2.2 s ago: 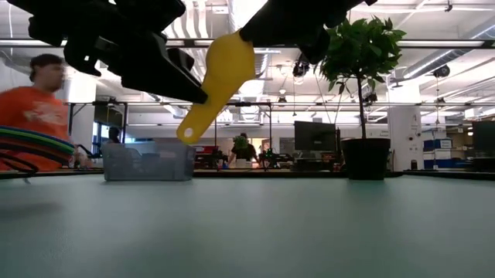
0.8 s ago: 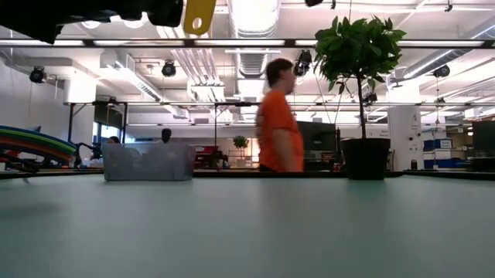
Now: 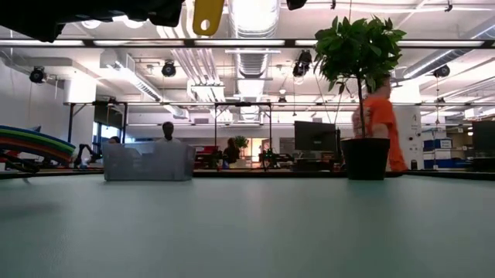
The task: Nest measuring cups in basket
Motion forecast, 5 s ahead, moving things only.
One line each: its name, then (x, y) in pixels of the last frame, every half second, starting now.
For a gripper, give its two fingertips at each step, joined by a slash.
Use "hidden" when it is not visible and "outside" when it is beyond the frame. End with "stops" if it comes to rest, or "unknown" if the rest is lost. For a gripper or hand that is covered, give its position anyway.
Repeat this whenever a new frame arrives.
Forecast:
yellow measuring cup: (209, 13) (206, 11) (204, 9) (180, 15) (124, 35) (68, 54) (34, 62) (24, 70) (16, 75) stops
robot's right gripper: outside outside outside outside outside (65, 25)/(65, 25) (52, 51)/(52, 51) (28, 54)/(28, 54) (37, 64)/(38, 64) (45, 65)/(45, 65) (45, 64)/(45, 64)

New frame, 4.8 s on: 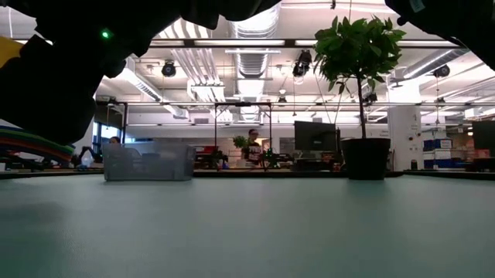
yellow measuring cup: (15, 74) (15, 74) (13, 70) (14, 89) (13, 113) (19, 104) (27, 94) (29, 97) (25, 113) hidden hidden
robot's right gripper: (45, 65)/(45, 64) (45, 64)/(45, 64) (41, 64)/(42, 63) (47, 64)/(55, 52) (94, 46)/(98, 35) (186, 25)/(188, 22) (242, 10)/(245, 9) stops

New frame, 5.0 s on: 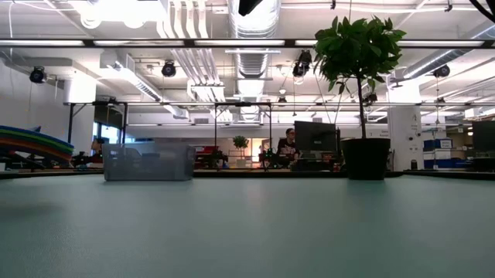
robot's left gripper: outside outside (1, 54)/(1, 54) outside outside outside outside outside (18, 105)/(18, 105) (22, 126)/(22, 126) (7, 125)/(7, 125)
robot's right gripper: (241, 11)/(243, 10) (241, 4)/(243, 3) outside (224, 13)/(224, 12) outside outside stops

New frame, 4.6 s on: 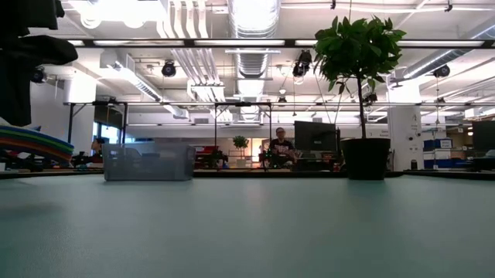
yellow measuring cup: hidden hidden hidden (14, 126) (20, 128) (27, 130) stops
robot's left gripper: (23, 126)/(23, 126) (10, 119)/(10, 119) (14, 132)/(14, 132) (13, 125)/(13, 125) (15, 123)/(15, 123) (12, 127)/(12, 127) (12, 117)/(12, 117) (24, 68)/(24, 68) (36, 106)/(36, 106) (49, 148)/(49, 148) (59, 114)/(59, 114)

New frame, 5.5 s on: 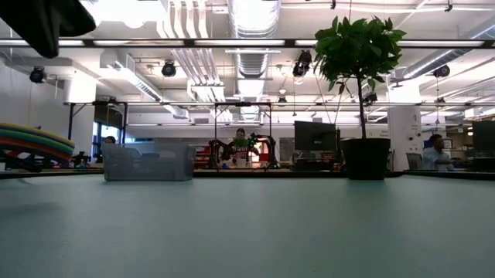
yellow measuring cup: (27, 130) (27, 130) (27, 130) (27, 130) (27, 130) (27, 129) (31, 110) (103, 61) (148, 58) (164, 101) (159, 114)
stack of multicoloured measuring cups: (23, 147) (23, 147) (23, 147) (23, 147) (23, 147) (22, 146) (28, 130) (102, 84) (148, 75) (162, 111) (156, 124)
robot's left gripper: (53, 56)/(53, 56) outside outside outside outside outside outside (59, 66)/(46, 67) (129, 65)/(123, 67) (151, 104)/(148, 106) (143, 116)/(140, 118)

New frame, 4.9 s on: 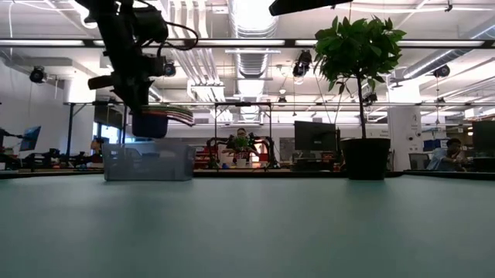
yellow measuring cup: (159, 111) (156, 123) (153, 134) (151, 142) (151, 149) (151, 154) stops
stack of multicoloured measuring cups: (156, 121) (154, 134) (151, 145) (148, 153) (149, 159) (149, 164) stops
robot's left gripper: (145, 113)/(141, 114) (141, 129)/(137, 130) (139, 133)/(135, 134) (138, 143)/(134, 144) (142, 144)/(138, 145) (140, 154)/(135, 156) (139, 154)/(131, 157) (138, 137)/(130, 139) (175, 65)/(173, 63) (145, 0)/(144, 0) (104, 11)/(104, 11)
robot's right gripper: outside outside outside outside outside outside outside outside (270, 3)/(268, 4) (314, 8)/(312, 9) (366, 15)/(364, 17)

